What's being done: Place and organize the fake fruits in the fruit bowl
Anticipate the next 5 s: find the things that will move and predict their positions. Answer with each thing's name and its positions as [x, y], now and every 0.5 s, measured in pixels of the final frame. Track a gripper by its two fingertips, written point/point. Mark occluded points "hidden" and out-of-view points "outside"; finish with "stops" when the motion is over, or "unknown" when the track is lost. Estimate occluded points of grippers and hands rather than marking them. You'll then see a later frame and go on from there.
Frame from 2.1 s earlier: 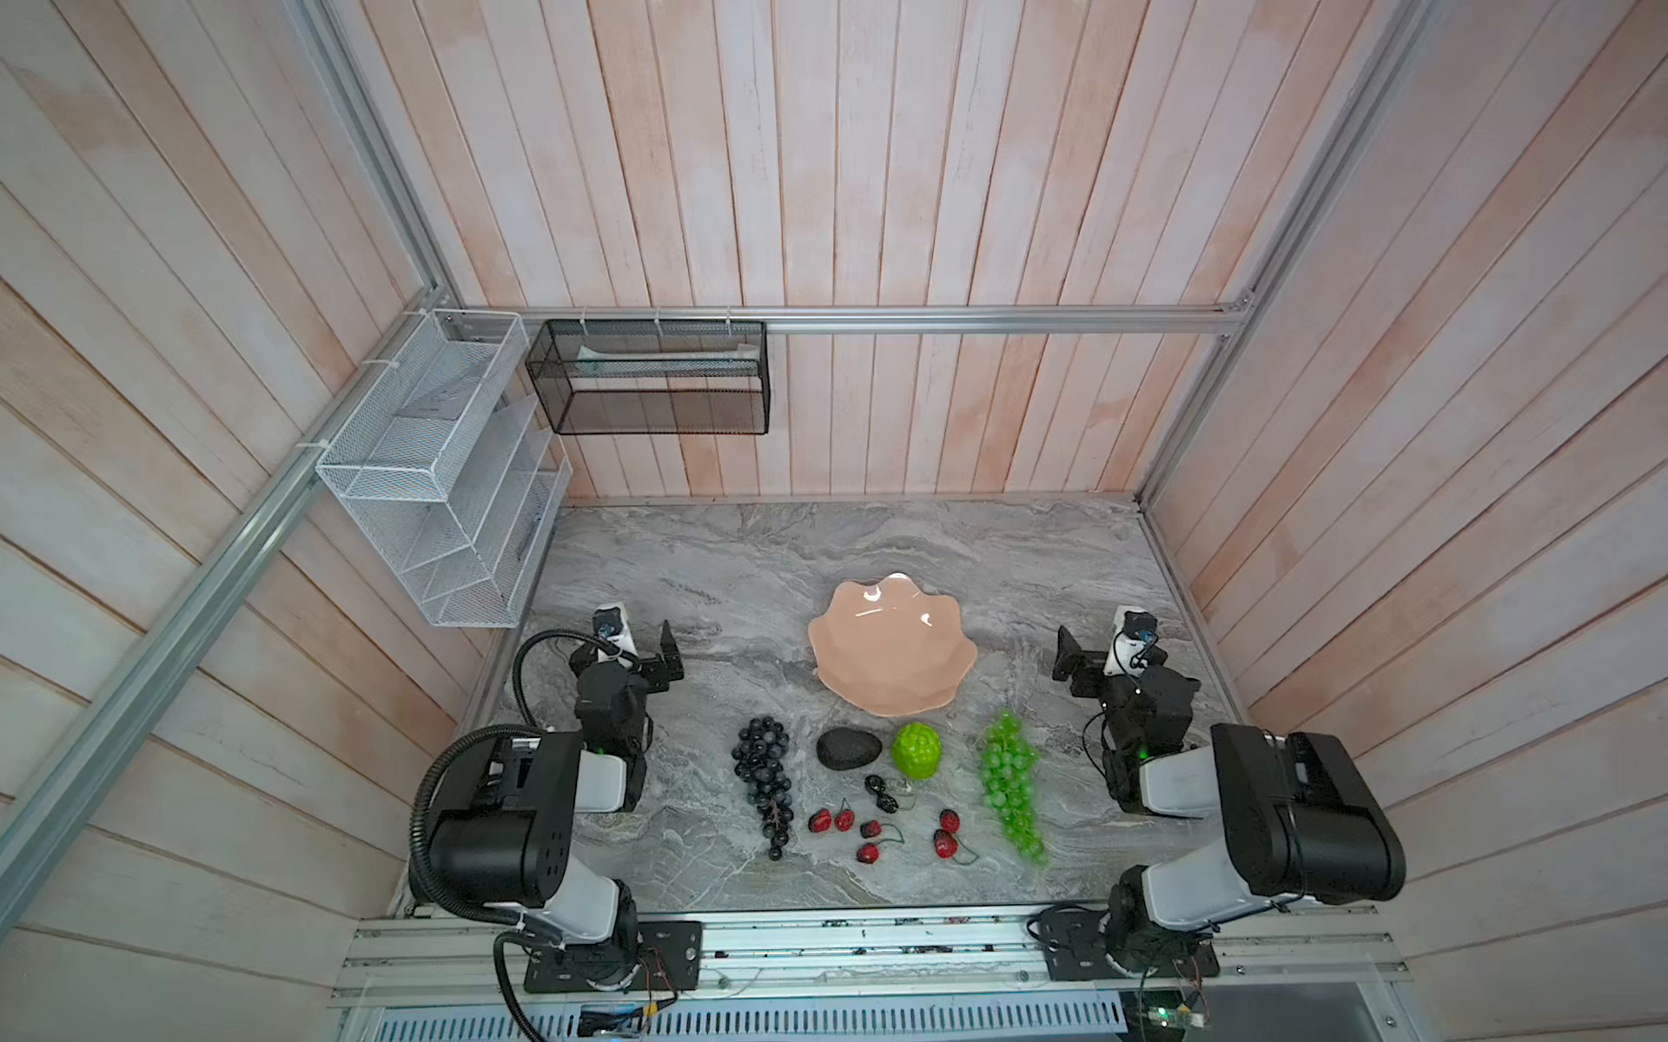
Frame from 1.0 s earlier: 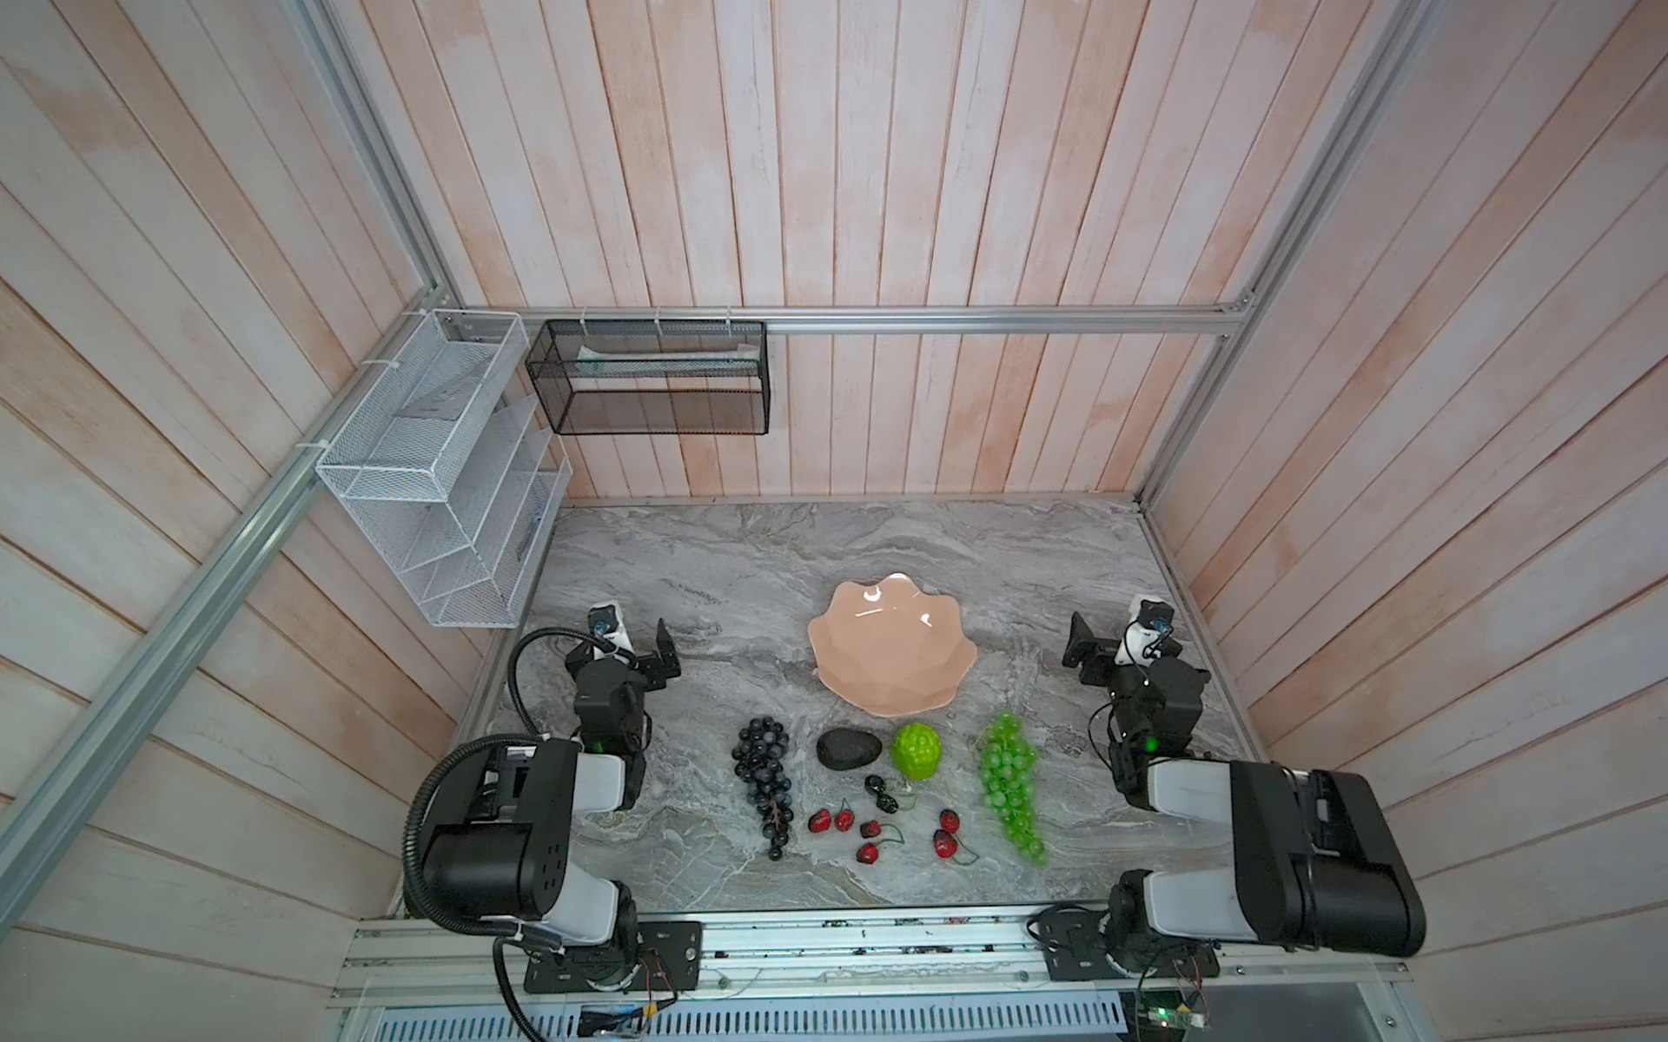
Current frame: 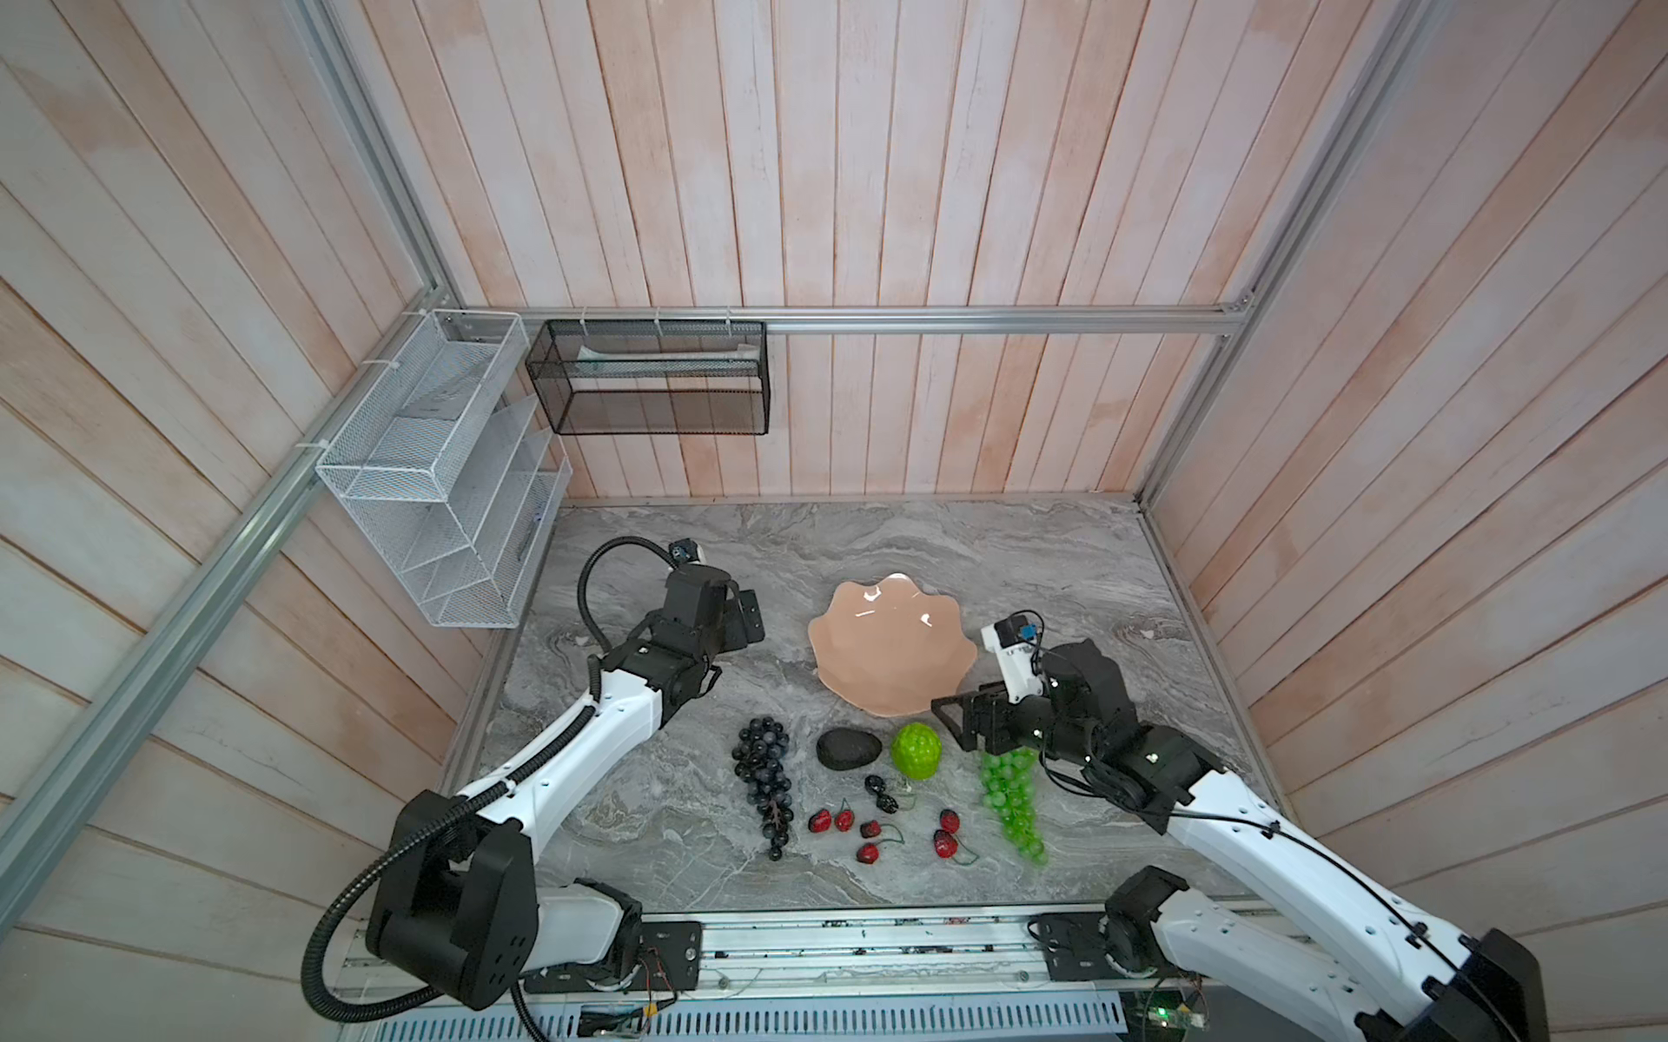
round green fruit: [915, 750] [915, 750] [916, 749] [920, 745] [926, 709] [918, 627] [904, 616] [902, 613] [901, 620] [899, 646] [899, 646]
robot's left gripper: [685, 616]/[749, 603] [688, 617]/[751, 602] [689, 618]/[752, 603] [686, 621]/[749, 604] [681, 626]/[744, 607] [673, 637]/[737, 618] [671, 639]/[736, 621] [671, 640]/[735, 622] [670, 642]/[734, 624] [673, 646]/[737, 629] [751, 672]/[809, 667]
robot's right gripper: [934, 704]/[978, 691] [892, 743]/[938, 729] [889, 754]/[932, 740] [899, 755]/[932, 743] [909, 705]/[943, 695] [901, 628]/[932, 620] [883, 616]/[912, 605] [881, 614]/[911, 604] [876, 618]/[912, 604] [875, 617]/[916, 601] [890, 597]/[933, 580]

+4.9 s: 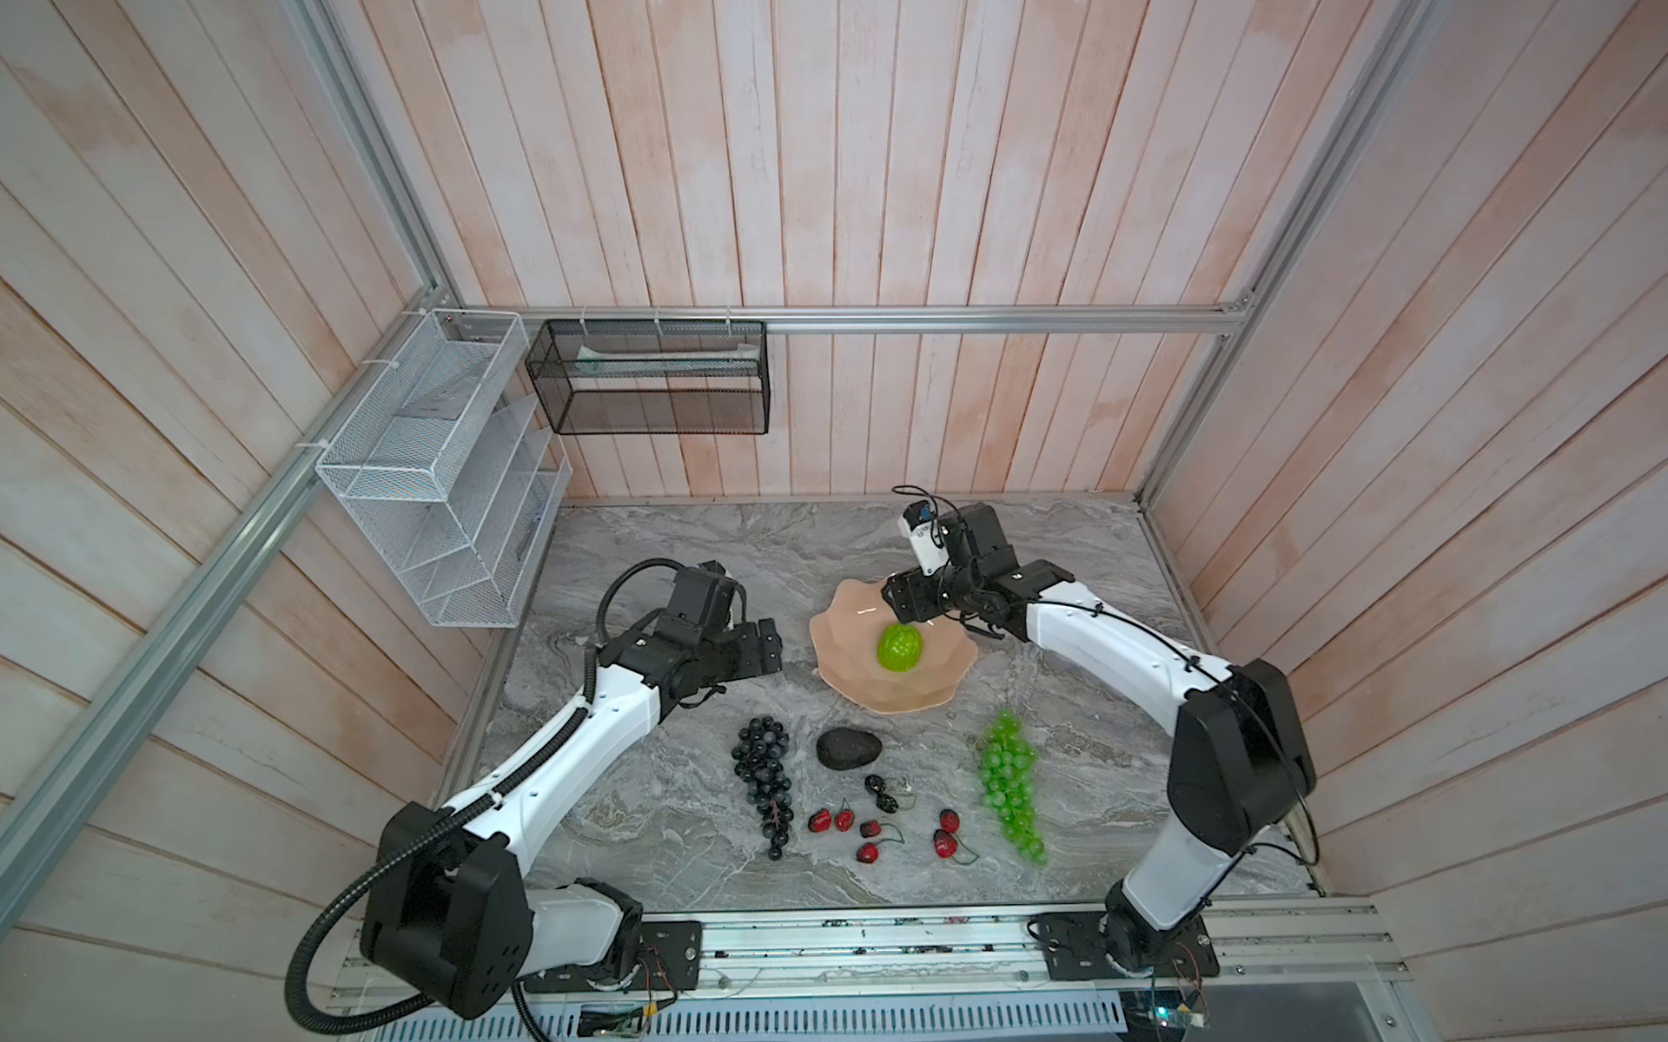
dark avocado: [847, 748] [847, 748] [847, 747] [845, 742] [839, 733] [854, 662] [861, 619] [865, 622] [874, 633] stops
robot's left gripper: [724, 657]/[781, 647] [820, 721]/[875, 744] [823, 730]/[867, 759] [834, 734]/[862, 752] [829, 732]/[857, 749] [836, 656]/[867, 669] [847, 605]/[876, 613] [851, 612]/[878, 621] [851, 609]/[888, 621] [838, 602]/[877, 614] [805, 641]/[848, 650]
robot's right gripper: [883, 594]/[924, 577] [927, 635]/[969, 626] [931, 631]/[971, 624] [936, 629]/[976, 622] [936, 625]/[975, 618] [940, 617]/[979, 609] [954, 623]/[995, 616] [962, 624]/[1002, 619] [964, 626]/[1006, 620] [976, 637]/[1015, 633] [1010, 687]/[1041, 696]

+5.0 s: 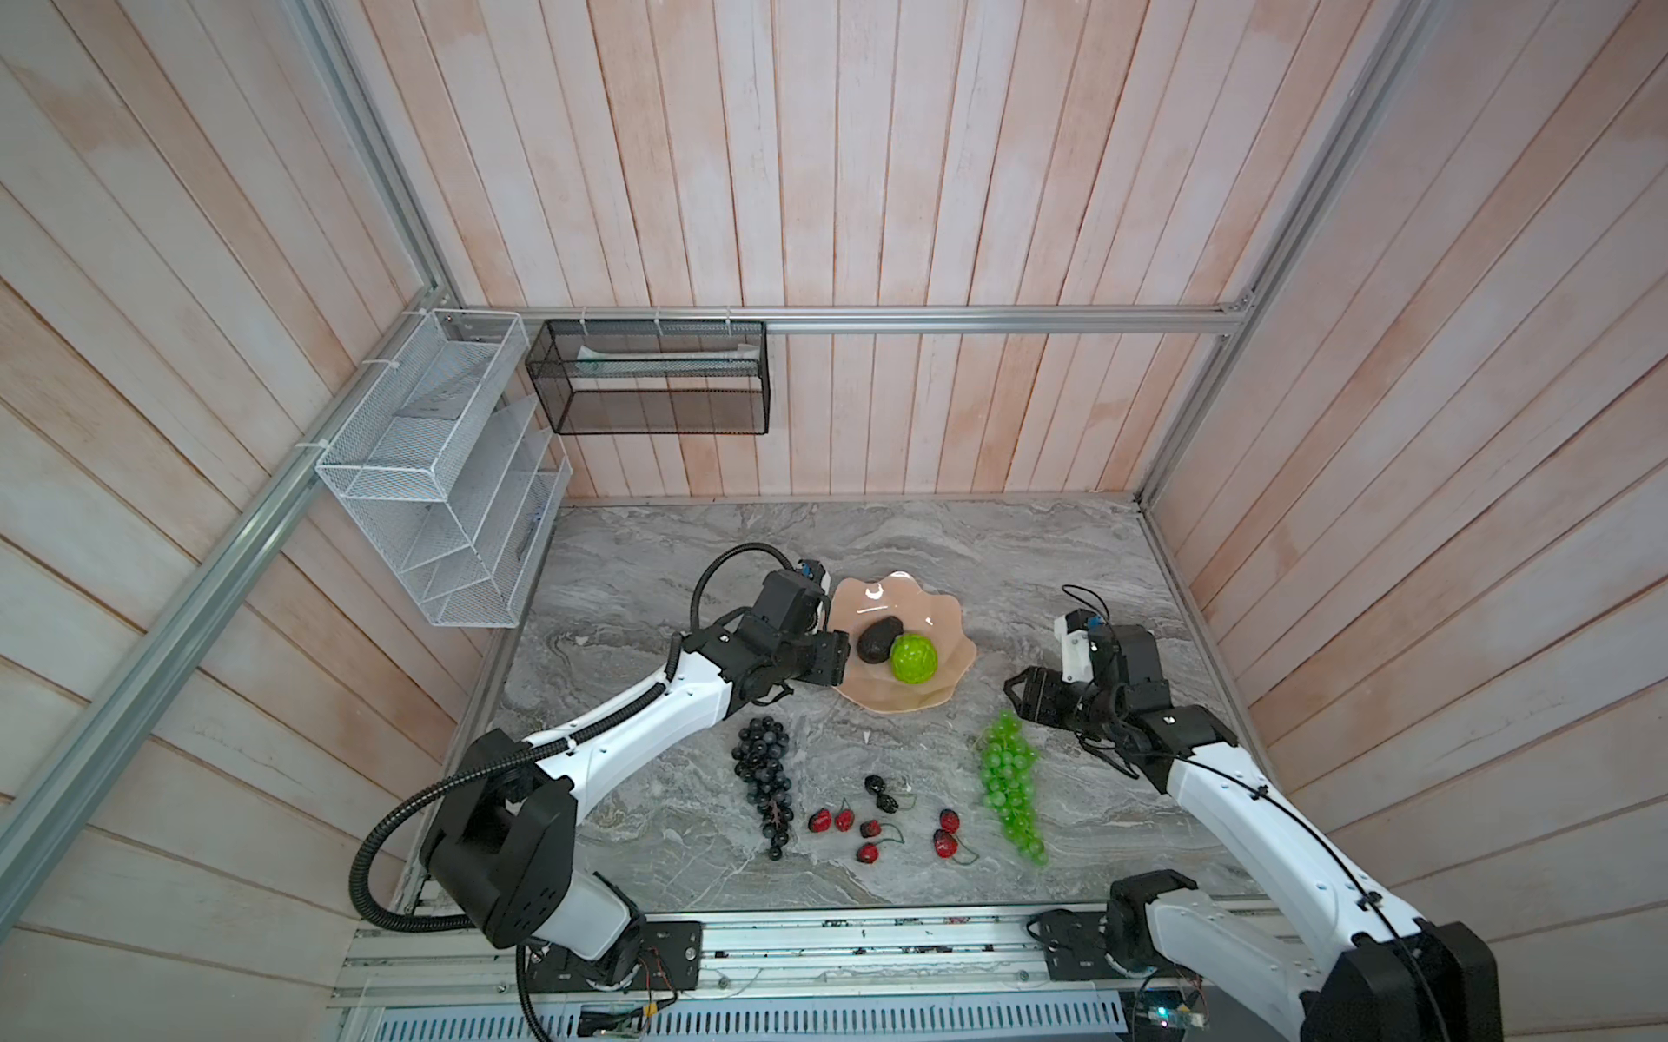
robot's left gripper: [805, 643]/[848, 651] [794, 633]/[837, 639] [789, 635]/[832, 641] [761, 644]/[806, 648] [744, 646]/[788, 647] [744, 646]/[789, 647] [746, 646]/[790, 647] [747, 647]/[791, 648] [759, 640]/[802, 641] stops
robot's right gripper: [1007, 686]/[1039, 694] [1002, 705]/[1026, 719] [997, 691]/[1020, 702] [961, 732]/[991, 727] [970, 744]/[993, 734] [990, 738]/[999, 733] [1016, 714]/[1017, 714] [1037, 730]/[1050, 735] [1007, 725]/[1021, 732] [999, 728]/[1012, 733] [1005, 721]/[1044, 736]

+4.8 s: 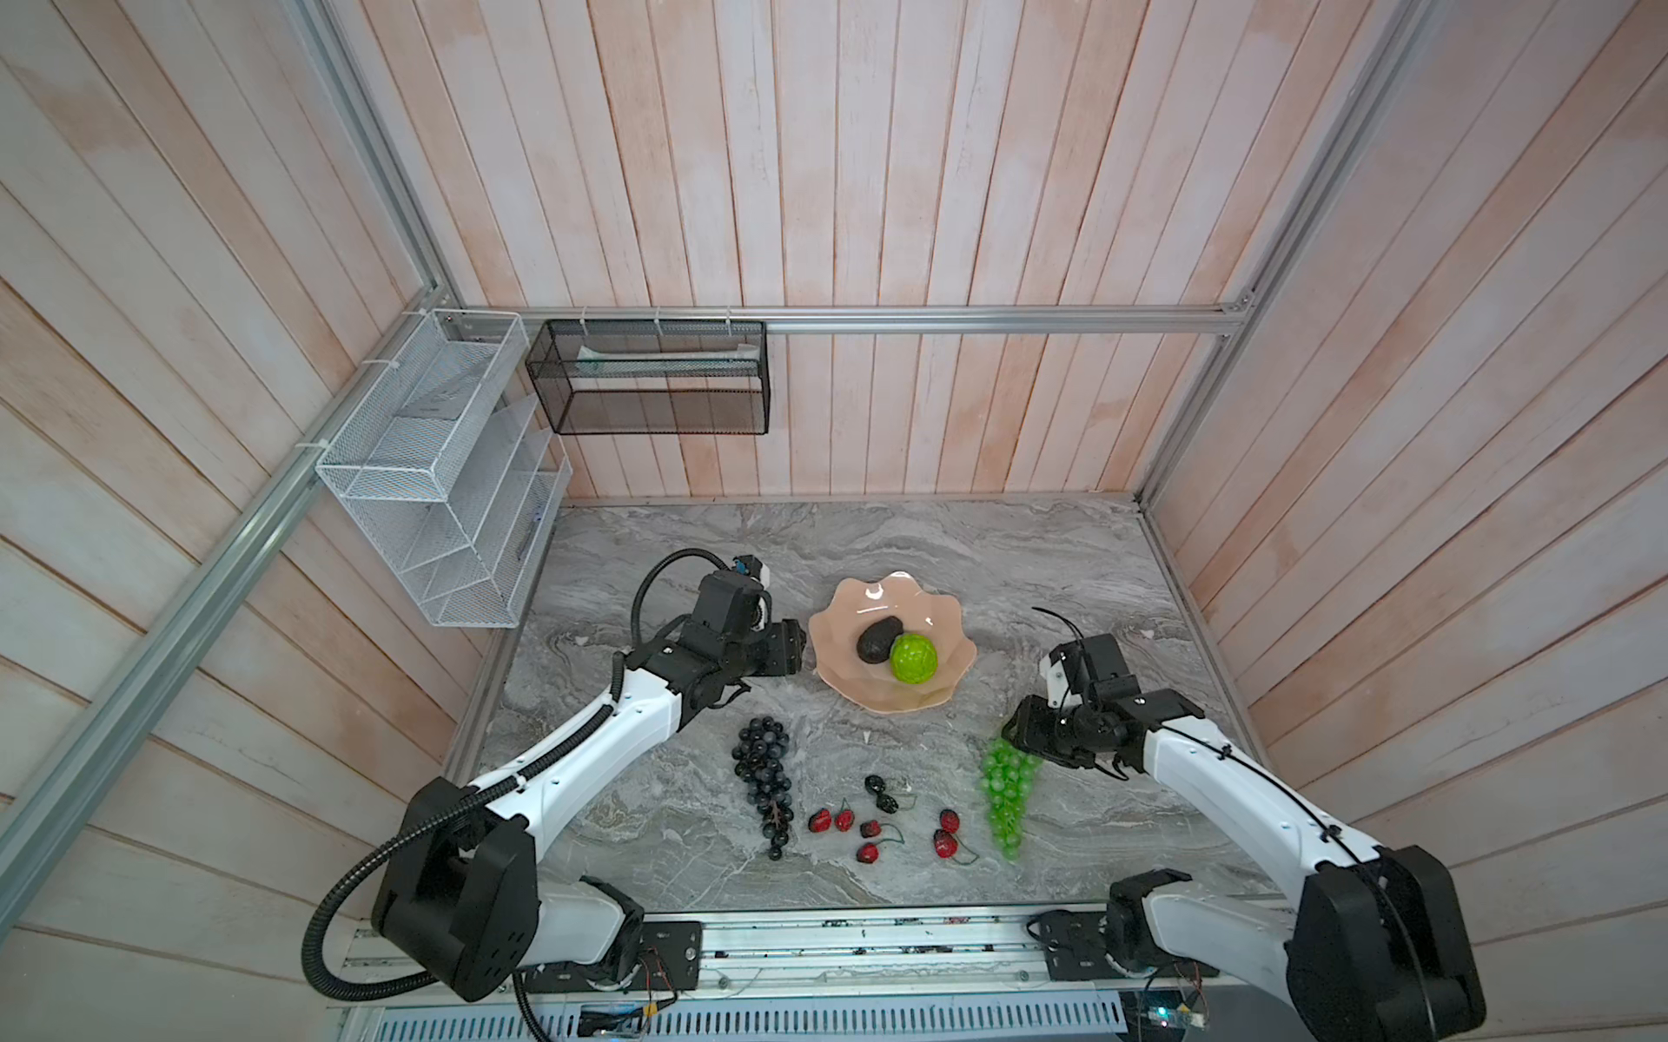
green grape bunch: [1006, 776] [1006, 778] [1005, 777] [1003, 766] [1008, 729] [970, 663] [929, 623] [910, 633] [905, 652] [912, 666] [919, 669]
robot's right gripper: [1005, 732]/[1030, 742] [995, 726]/[1037, 742] [993, 731]/[1016, 738] [1009, 711]/[1021, 715] [1018, 693]/[1028, 695] [1008, 590]/[1016, 591] [912, 589]/[920, 589] [909, 591]/[917, 590] [899, 620]/[905, 619] [926, 642]/[932, 642] [943, 637]/[950, 637]

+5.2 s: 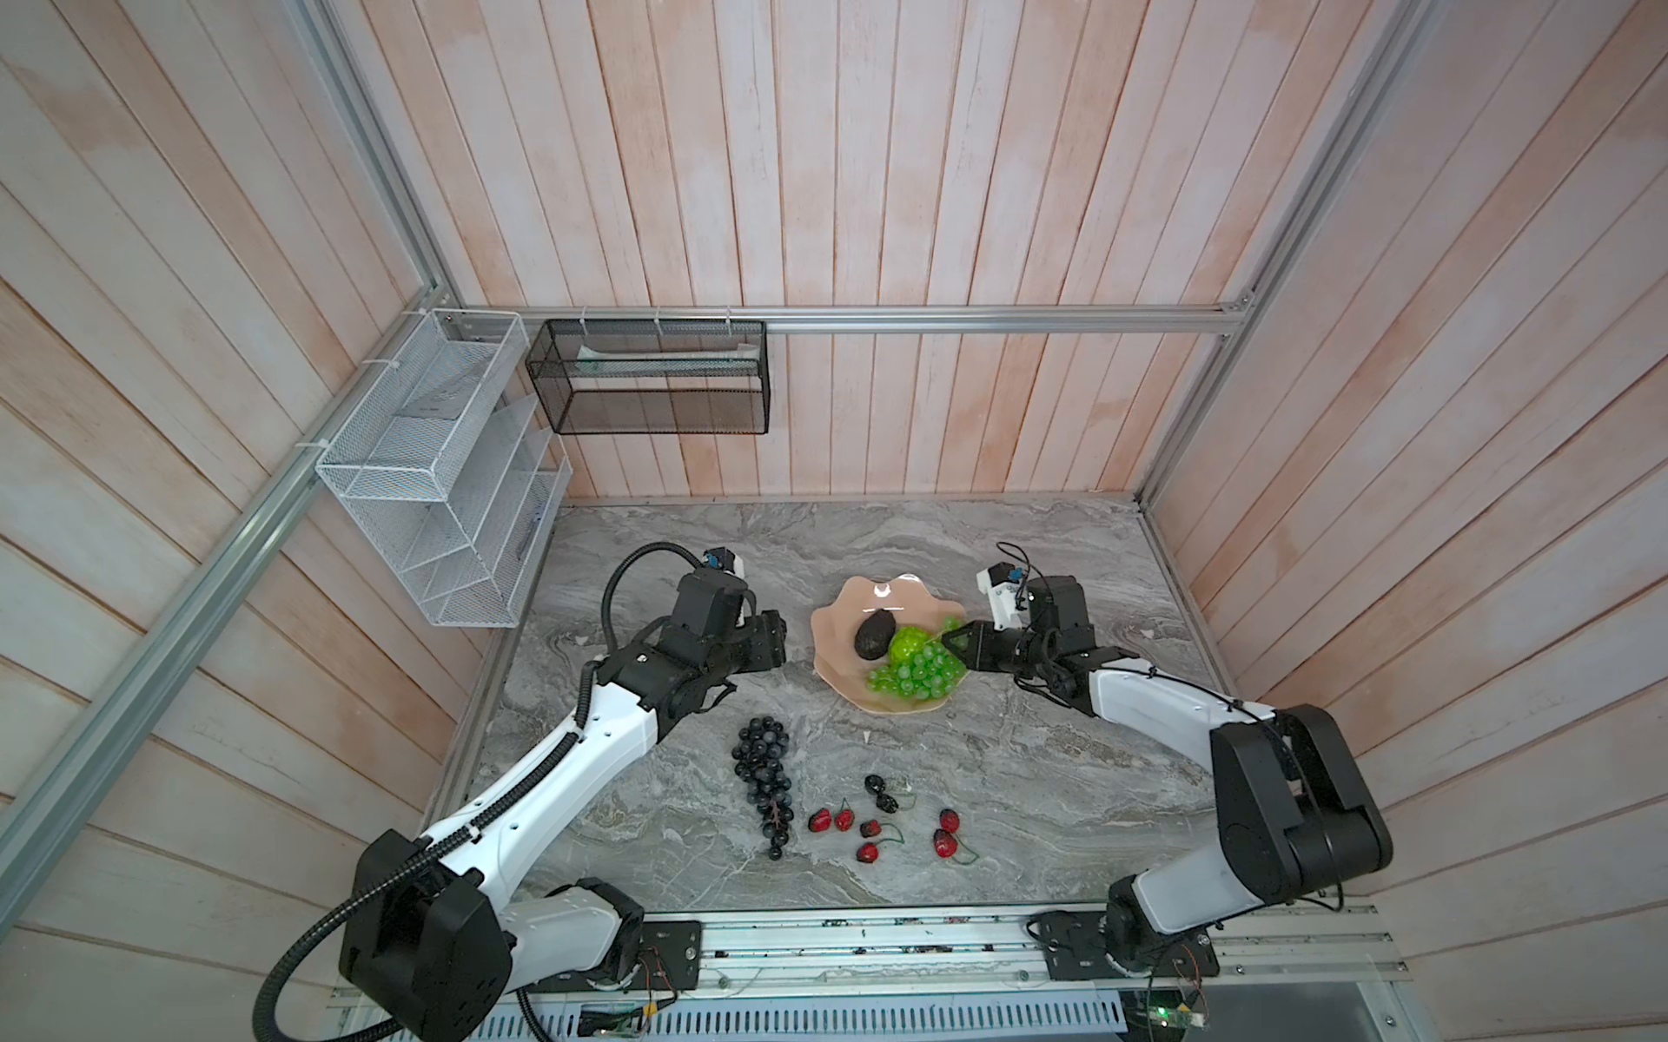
robot's left gripper: [738, 632]/[784, 628] [744, 629]/[789, 625] [752, 635]/[798, 630] [762, 644]/[805, 640] [760, 646]/[802, 641] [765, 652]/[802, 644] [739, 689]/[776, 680] [744, 715]/[772, 708] [761, 714]/[775, 710] [768, 712]/[768, 712] [761, 700]/[765, 699]
robot's right gripper: [943, 639]/[949, 640] [934, 620]/[947, 620] [925, 597]/[950, 595] [958, 605]/[970, 604] [946, 614]/[953, 613] [934, 604]/[942, 603] [928, 567]/[944, 562] [910, 596]/[923, 592] stops

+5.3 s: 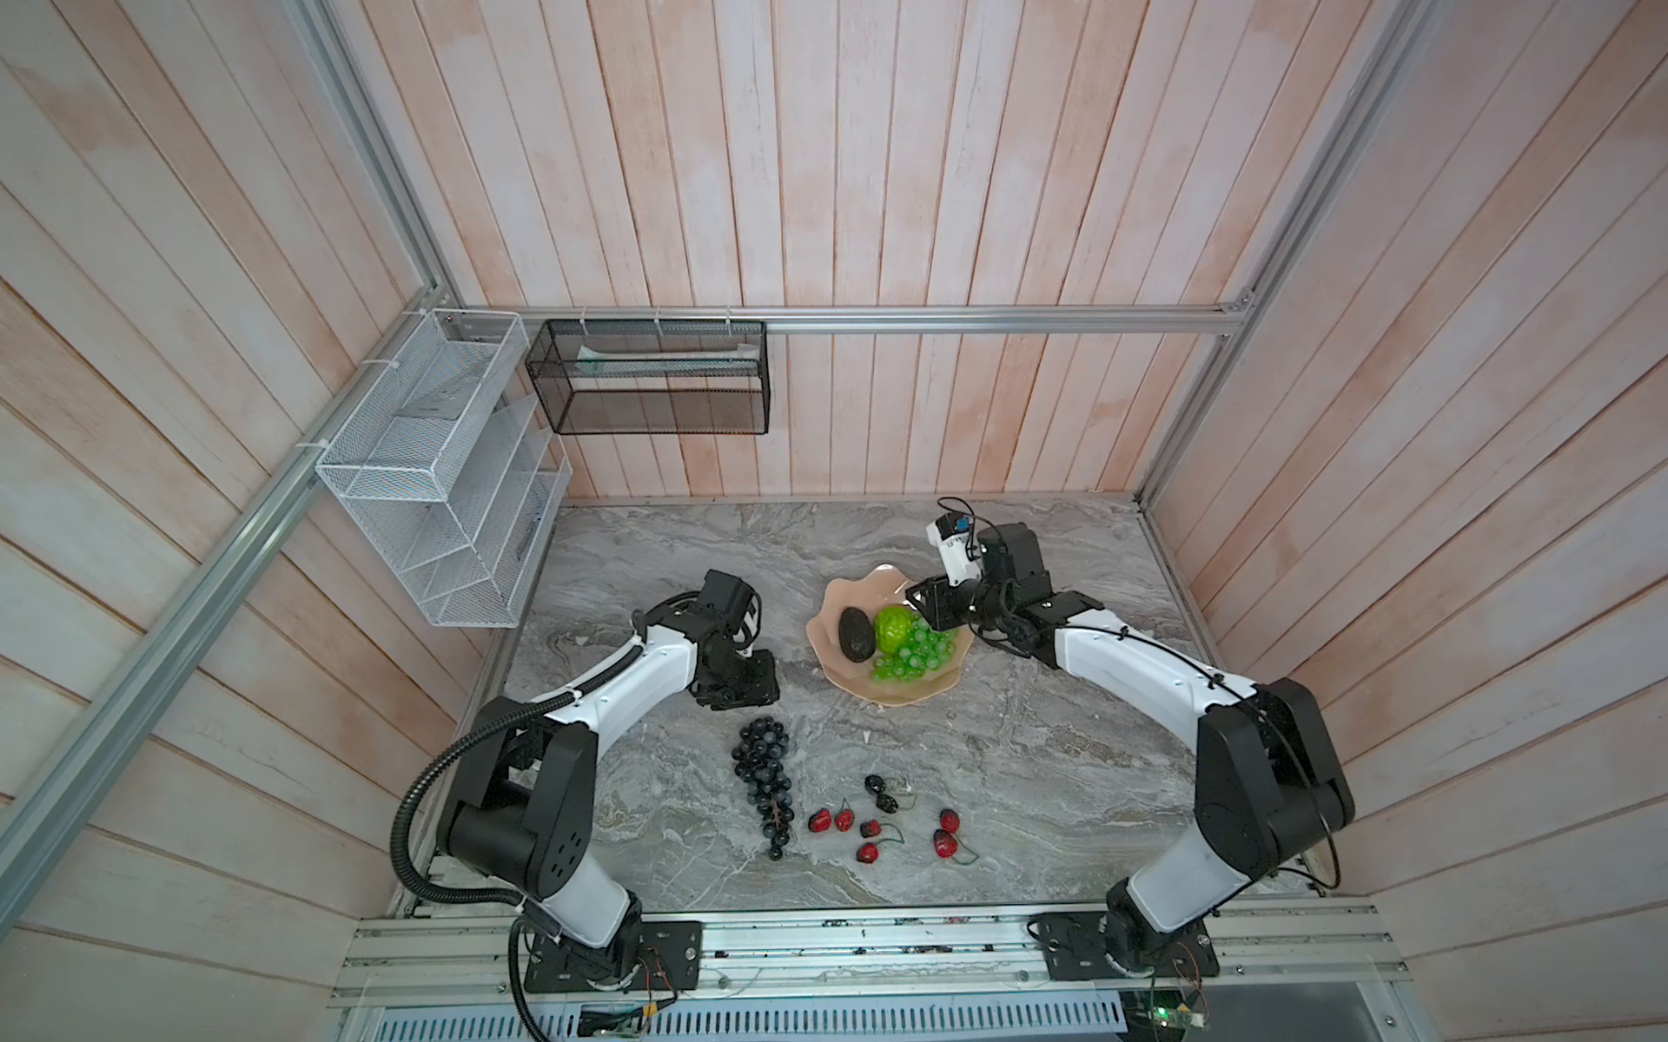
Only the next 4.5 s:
black grape bunch: [764, 779] [764, 781] [765, 783] [768, 779] [778, 749] [828, 680] [895, 644] [904, 646] [878, 655] [867, 654]
robot's left gripper: [751, 700]/[779, 697] [761, 718]/[785, 719] [770, 720]/[771, 720] [772, 719]/[773, 719] [782, 699]/[783, 699] [836, 620]/[836, 620] [917, 592]/[917, 592] [919, 604]/[919, 603] [874, 613]/[875, 612] [855, 603]/[856, 603]
robot's right gripper: [906, 594]/[918, 591] [907, 599]/[918, 596] [907, 602]/[919, 599] [908, 600]/[919, 596] [911, 589]/[922, 586] [932, 572]/[944, 570] [956, 563]/[968, 562] [962, 576]/[975, 574] [921, 582]/[933, 580] [875, 640]/[884, 635]

